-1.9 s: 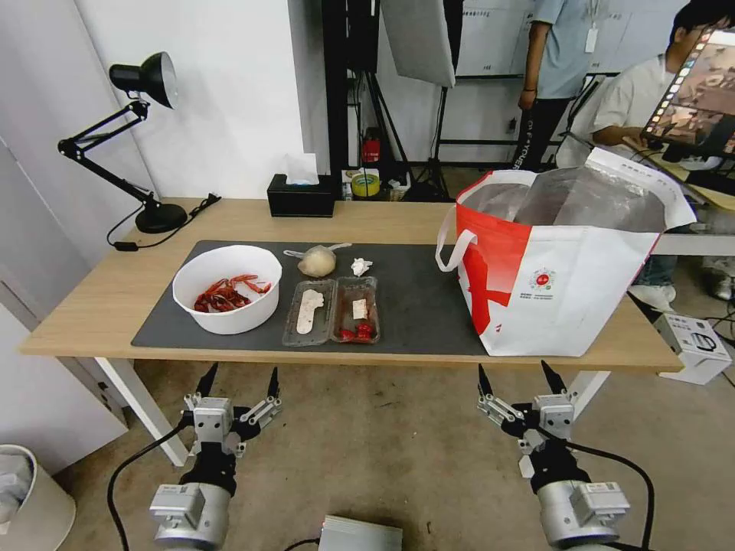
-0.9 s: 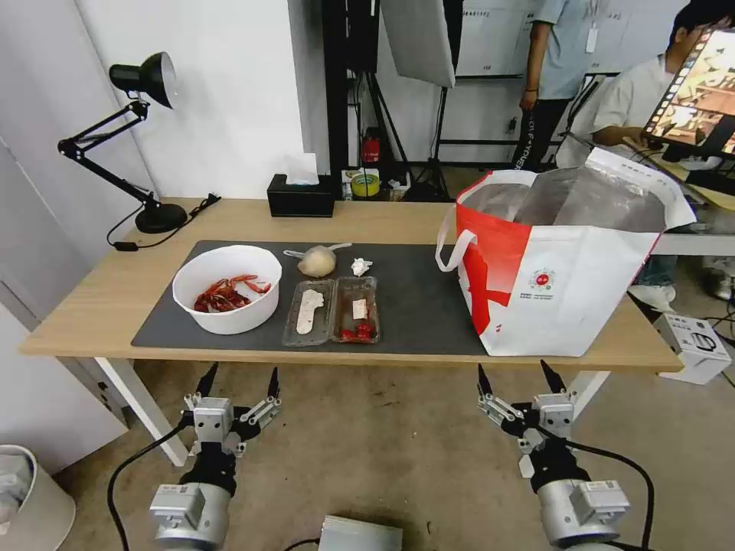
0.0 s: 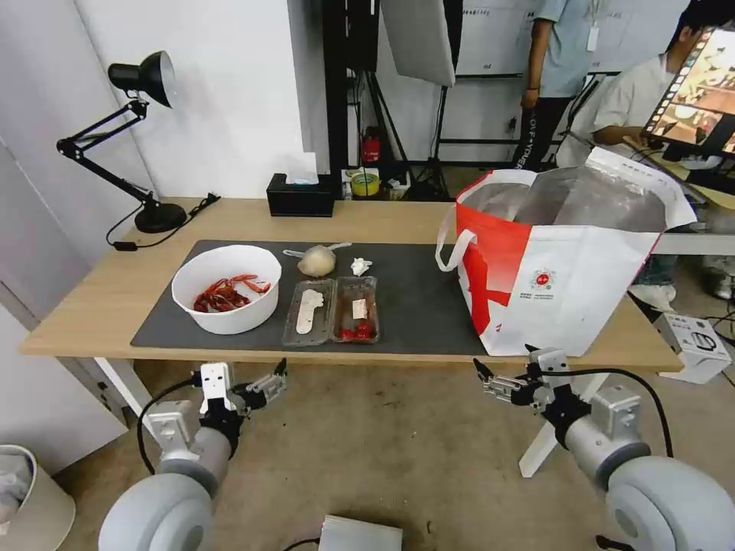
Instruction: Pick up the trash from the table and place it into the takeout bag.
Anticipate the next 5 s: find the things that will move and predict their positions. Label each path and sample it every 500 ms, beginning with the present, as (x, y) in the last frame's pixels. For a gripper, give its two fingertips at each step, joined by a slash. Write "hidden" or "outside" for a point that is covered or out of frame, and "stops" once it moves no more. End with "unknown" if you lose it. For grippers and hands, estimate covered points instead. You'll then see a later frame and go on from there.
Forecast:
robot's left gripper: (232, 370)/(285, 364) (233, 363)/(286, 357) (245, 361)/(295, 351) (270, 367)/(311, 347) (303, 350)/(330, 321) (321, 350)/(347, 320) (329, 352)/(356, 322) (329, 351)/(355, 322) (325, 348)/(350, 318) (318, 348)/(343, 317) (313, 346)/(337, 313)
robot's right gripper: (528, 348)/(476, 362) (527, 349)/(475, 362) (523, 350)/(471, 363) (519, 353)/(468, 366) (520, 356)/(468, 369) (522, 358)/(470, 370) (524, 360)/(472, 371) (523, 362)/(472, 372) stops

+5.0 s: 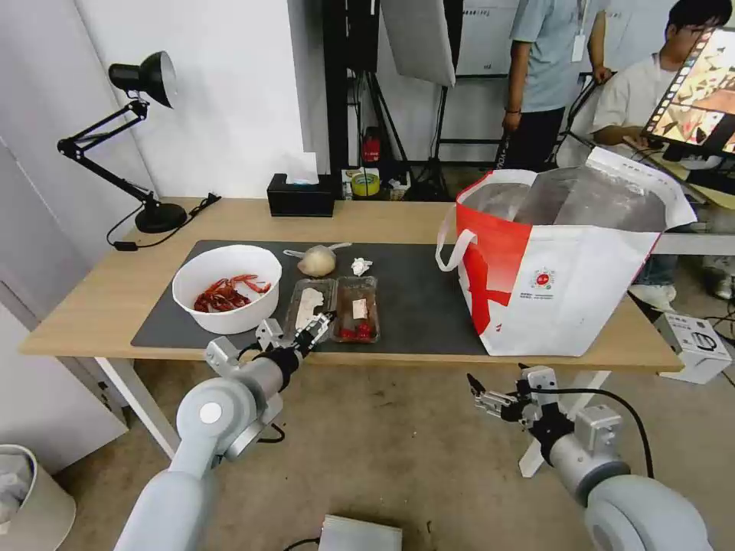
clear plastic clamshell food box: (332, 310) (334, 305) (343, 303) (352, 306) stops
robot's left gripper: (313, 346)/(337, 313) (310, 331)/(330, 297) (310, 315)/(331, 282) (317, 309)/(338, 277) (336, 306)/(360, 276) (325, 288)/(353, 297) (346, 307)/(350, 310) (355, 317)/(355, 317) (350, 322)/(350, 323) stops
robot's right gripper: (522, 367)/(470, 377) (519, 369)/(467, 379) (518, 371)/(467, 381) (520, 372)/(468, 382) (522, 372)/(470, 381) (510, 355)/(460, 364) (500, 343)/(454, 348) (481, 322)/(442, 320) (434, 309)/(404, 296) (412, 299)/(381, 282) (393, 298)/(359, 282)

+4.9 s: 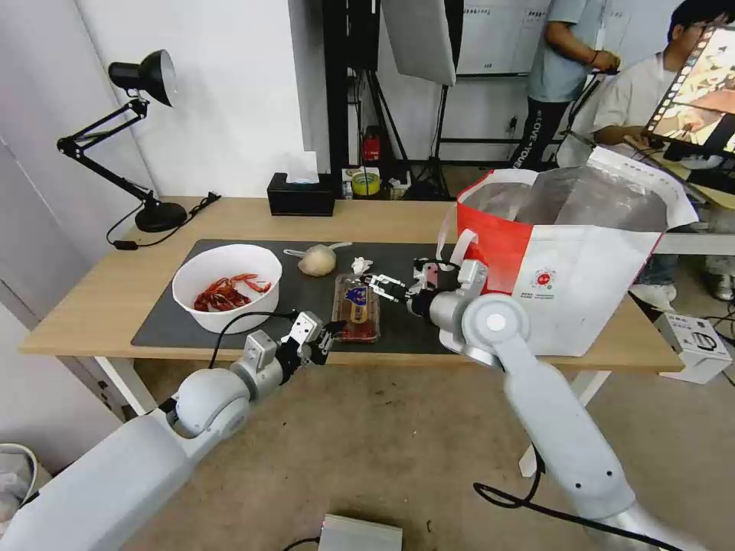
clear plastic clamshell food box: (356, 309) (356, 309) (356, 309) (356, 309) (355, 309) (346, 311) (342, 310) (348, 299) (387, 266) (463, 222) (538, 179)
robot's left gripper: (345, 322)/(345, 322) (347, 320)/(347, 320) (347, 320)/(347, 320) (347, 318)/(348, 318) (348, 318)/(348, 318) (345, 315)/(345, 316) (334, 314)/(334, 314) (316, 322)/(316, 322) (289, 318)/(302, 325) (267, 320)/(308, 337) (267, 319)/(314, 340)
robot's right gripper: (397, 296)/(364, 279) (384, 301)/(350, 285) (376, 306)/(342, 289) (368, 305)/(334, 289) (365, 306)/(334, 292) (357, 306)/(345, 301) (348, 303)/(348, 303) (351, 292)/(351, 292) (372, 240)/(372, 240) (438, 147)/(438, 147) (561, 118)/(560, 118)

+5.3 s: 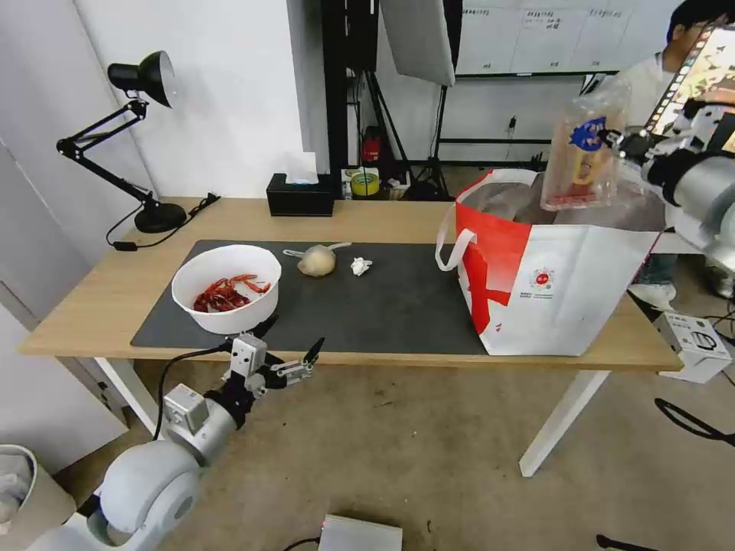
clear plastic clamshell food box: (583, 153) (570, 179) (557, 206) (549, 227) hidden hidden hidden hidden hidden hidden hidden
robot's left gripper: (275, 318)/(323, 340) (280, 316)/(328, 340) (283, 319)/(331, 342) (283, 319)/(331, 342) (280, 317)/(329, 340) (270, 312)/(319, 334) (258, 321)/(307, 341) (246, 340)/(294, 357) (239, 351)/(287, 367) (239, 349)/(287, 365) (240, 344)/(288, 360)
robot's right gripper: (603, 132)/(603, 132) (589, 174)/(589, 174) (575, 193)/(575, 193) (573, 209)/(563, 201) (573, 169)/(548, 145) (493, 201)/(453, 217) (476, 295)/(432, 316) (496, 342)/(450, 355) (497, 349)/(451, 361) (495, 348)/(449, 361) (479, 333)/(435, 347)

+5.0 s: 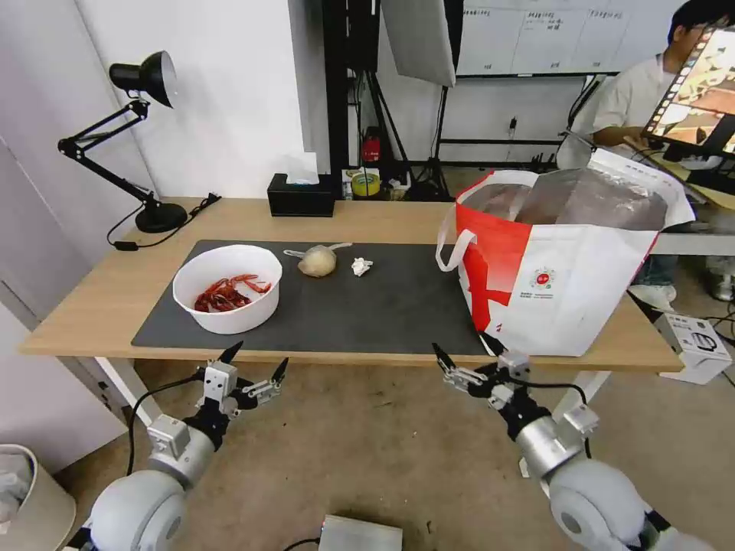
crumpled white tissue: (362, 266) (362, 266) (362, 266) (362, 266) (362, 266) (362, 266) (362, 264) (364, 259) (366, 254) (404, 221) (466, 168)
robot's right gripper: (479, 333)/(435, 347) (429, 294)/(387, 310) (395, 266)/(355, 276) (388, 258)/(351, 266) (378, 249)/(342, 256) (377, 255)/(342, 264) (378, 258)/(343, 267) (367, 264)/(352, 268) (364, 262)/(364, 262) (356, 245)/(356, 245) (441, 177)/(441, 177)

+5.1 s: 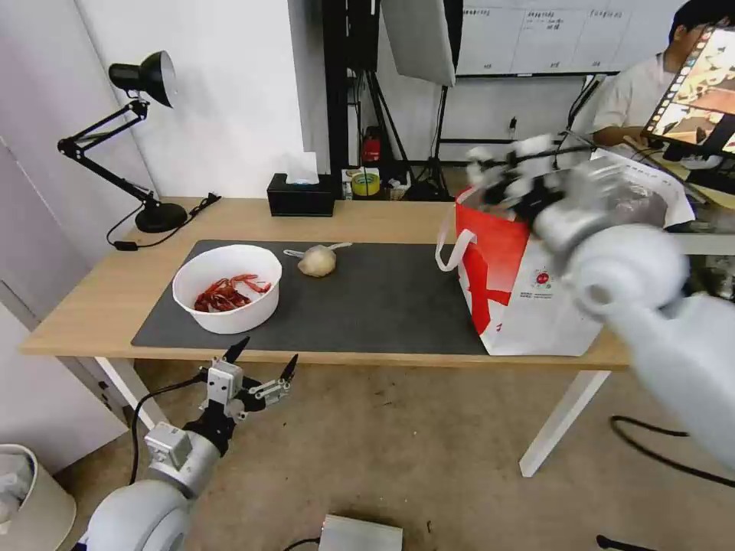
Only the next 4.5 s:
crumpled white tissue: (479, 157) (552, 175) hidden hidden hidden hidden hidden hidden hidden hidden
robot's left gripper: (246, 340)/(297, 357) (254, 336)/(304, 354) (253, 335)/(304, 353) (252, 334)/(303, 352) (247, 335)/(300, 352) (245, 339)/(297, 356) (241, 340)/(293, 356) (242, 338)/(293, 355) (236, 339)/(288, 354) (231, 341)/(283, 355)
robot's right gripper: (471, 161)/(471, 162) (551, 177)/(549, 177) (562, 182)/(529, 183) (511, 181)/(463, 186) (469, 282)/(426, 299) (483, 326)/(438, 341) (481, 348)/(437, 360) (449, 317)/(409, 330) (385, 252)/(347, 263) (352, 234)/(317, 243)

